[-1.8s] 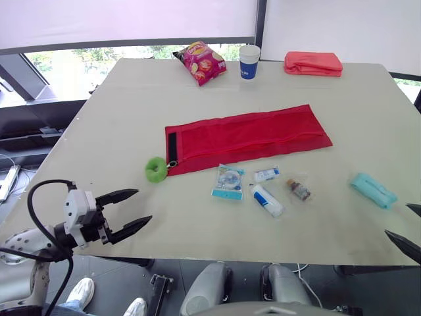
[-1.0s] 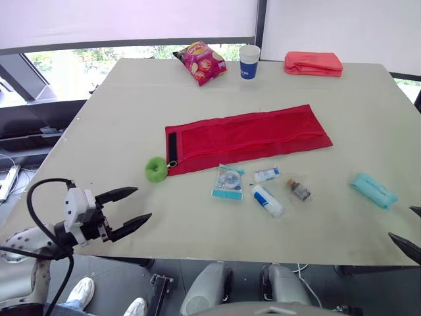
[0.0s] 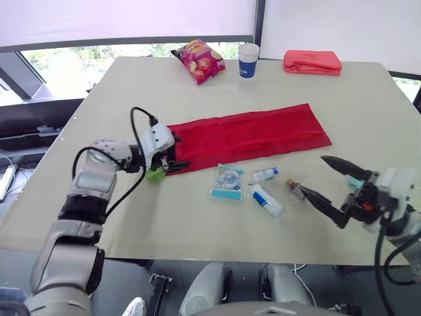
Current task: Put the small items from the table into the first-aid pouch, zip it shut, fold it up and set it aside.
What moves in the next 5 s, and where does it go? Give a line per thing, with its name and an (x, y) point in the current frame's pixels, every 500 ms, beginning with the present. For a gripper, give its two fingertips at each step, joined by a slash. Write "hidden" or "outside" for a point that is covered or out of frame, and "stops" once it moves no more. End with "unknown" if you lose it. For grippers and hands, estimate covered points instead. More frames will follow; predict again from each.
clear and blue tape packet: (228, 182) (228, 182) (228, 182) (228, 184) (246, 147) (257, 117) (264, 115) (278, 132) (292, 149) (308, 161) (307, 160)
left gripper: (191, 163)/(182, 140) (203, 168)/(197, 150) (224, 184)/(213, 169) (228, 181)/(224, 176) (244, 144)/(242, 142) (253, 115)/(252, 113) (261, 113)/(259, 111) (237, 130)/(233, 118) (214, 147)/(208, 126) (184, 153)/(173, 126) (180, 153)/(169, 130)
right gripper: (299, 186)/(320, 156) (280, 185)/(303, 157) (276, 187)/(299, 157) (276, 186)/(299, 156) (268, 171)/(293, 149) (256, 142)/(282, 131) (253, 121)/(277, 122) (270, 135)/(288, 134) (287, 148)/(299, 146) (305, 157)/(314, 154) (305, 156)/(315, 153)

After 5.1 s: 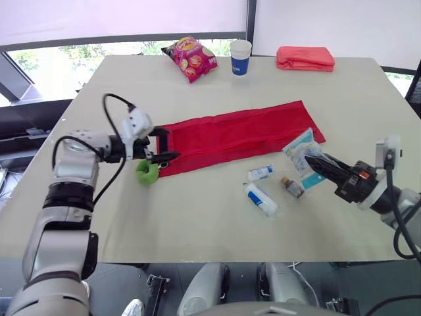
red first-aid pouch: (241, 138) (241, 138) (241, 135) (242, 133) (243, 131) (243, 131) (243, 131) (243, 131) (245, 130) (243, 130) (241, 130)
left gripper: (182, 153)/(170, 132) (188, 157)/(178, 135) (184, 148)/(175, 131) (181, 138)/(171, 127) (179, 132)/(170, 126) (186, 138)/(175, 136) (189, 136)/(179, 137) (190, 135)/(182, 136) (193, 133)/(186, 134) (189, 130)/(182, 130) (182, 131)/(176, 130)
right gripper: (305, 156)/(314, 153) (299, 154)/(309, 151) (298, 154)/(308, 150) (298, 153)/(307, 150) (298, 152)/(307, 149) (301, 151)/(310, 148) (302, 150)/(312, 147) stops

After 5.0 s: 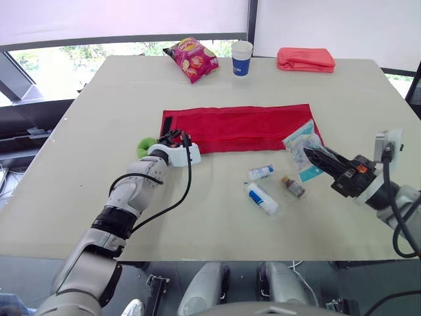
red first-aid pouch: (241, 130) (238, 129) (240, 132) (255, 144) (260, 145) (262, 140) (259, 139) stops
clear and blue tape packet: (305, 151) (304, 151) (302, 153) (292, 159) (252, 164) (232, 175) (227, 169) (224, 157) hidden hidden (214, 158)
large white bandage roll with blue label: (262, 199) (262, 199) (262, 199) (262, 199) (262, 199) (262, 199) (260, 196) (258, 192) (257, 194) (255, 196) (252, 198)
left gripper: (182, 131)/(176, 130) (179, 128)/(161, 126) (181, 134)/(165, 133) (212, 167)/(207, 164) (220, 170)/(218, 167) (223, 164)/(221, 161) (225, 164)/(222, 161) (226, 165)/(223, 162) (227, 166)/(225, 164) (224, 166)/(222, 163) (221, 165)/(218, 163)
right gripper: (303, 148)/(314, 145) (303, 147)/(314, 145) (300, 149)/(311, 146) (289, 156)/(298, 152) (249, 159)/(255, 158) (229, 169)/(235, 168) (225, 166)/(230, 164) (222, 158)/(226, 155) (223, 154)/(227, 152) (228, 157)/(232, 155) (234, 162)/(238, 160)

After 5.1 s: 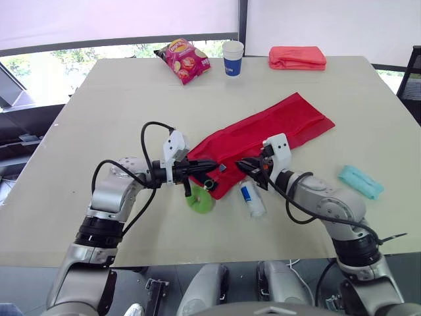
red first-aid pouch: (256, 140) (255, 140) (252, 138) (235, 140) (231, 142) (231, 142) (233, 143) (240, 146) (241, 146) (238, 147) (237, 147)
clear and blue tape packet: (214, 158) (212, 158) (210, 156) (177, 148) (169, 142) hidden hidden hidden hidden hidden hidden
small white bandage roll: hidden (268, 163) (270, 163) (269, 165) (271, 168) (272, 169) stops
left gripper: (220, 165)/(217, 163) (218, 166)/(215, 163) (214, 165)/(211, 162) (178, 159)/(176, 155) (179, 155)/(175, 134) (207, 150)/(202, 133) (234, 146)/(229, 137) (241, 145)/(236, 140) (240, 146)/(236, 140) (231, 153)/(230, 143) (229, 152)/(227, 146)
right gripper: (236, 163)/(239, 161) (224, 164)/(227, 162) (222, 165)/(226, 162) (283, 174)/(297, 159) (303, 173)/(326, 150) (309, 171)/(335, 146) (311, 170)/(339, 146) (306, 178)/(332, 155) (290, 197)/(312, 173) (291, 192)/(315, 167) (294, 183)/(319, 159)

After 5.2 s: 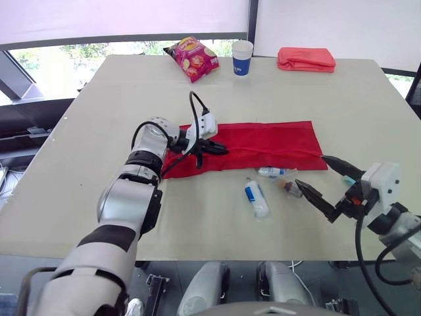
red first-aid pouch: (237, 147) (239, 145) (235, 142) (230, 138) (232, 137) (234, 137) (236, 137) (240, 139) (244, 141) (247, 143) (250, 143)
large white bandage roll with blue label: (257, 199) (257, 199) (257, 199) (257, 199) (257, 197) (256, 196) (256, 194) (248, 177) (241, 160) (233, 142) (237, 137)
left gripper: (229, 151)/(226, 147) (232, 147)/(229, 144) (226, 140)/(224, 137) (221, 132)/(219, 130) (223, 134)/(221, 132) (225, 136)/(223, 134) (228, 138)/(225, 136) (231, 140)/(228, 137) (234, 141)/(232, 138) (237, 142)/(235, 140) (240, 142)/(238, 140)
right gripper: (295, 180)/(321, 156) (276, 198)/(298, 174) (320, 217)/(340, 186) (364, 236)/(382, 198) (329, 226)/(345, 198) (293, 217)/(307, 199) (257, 208)/(270, 199) (249, 188)/(259, 181) (241, 168)/(249, 163) (232, 148)/(239, 145) (236, 145)/(241, 143)

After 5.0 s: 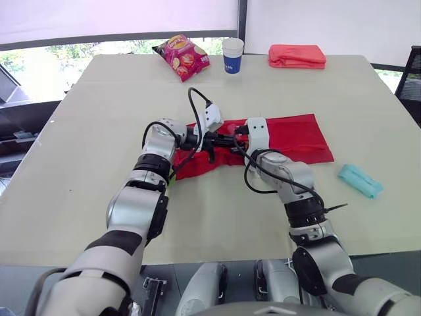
right gripper: (236, 145)/(241, 143) (224, 151)/(242, 136) (290, 186)/(310, 164) (356, 220)/(378, 191) (361, 218)/(382, 188) (345, 206)/(363, 176) (309, 192)/(320, 162) (287, 182)/(293, 153) (279, 178)/(281, 162) (275, 177)/(275, 170) (273, 180)/(273, 167)

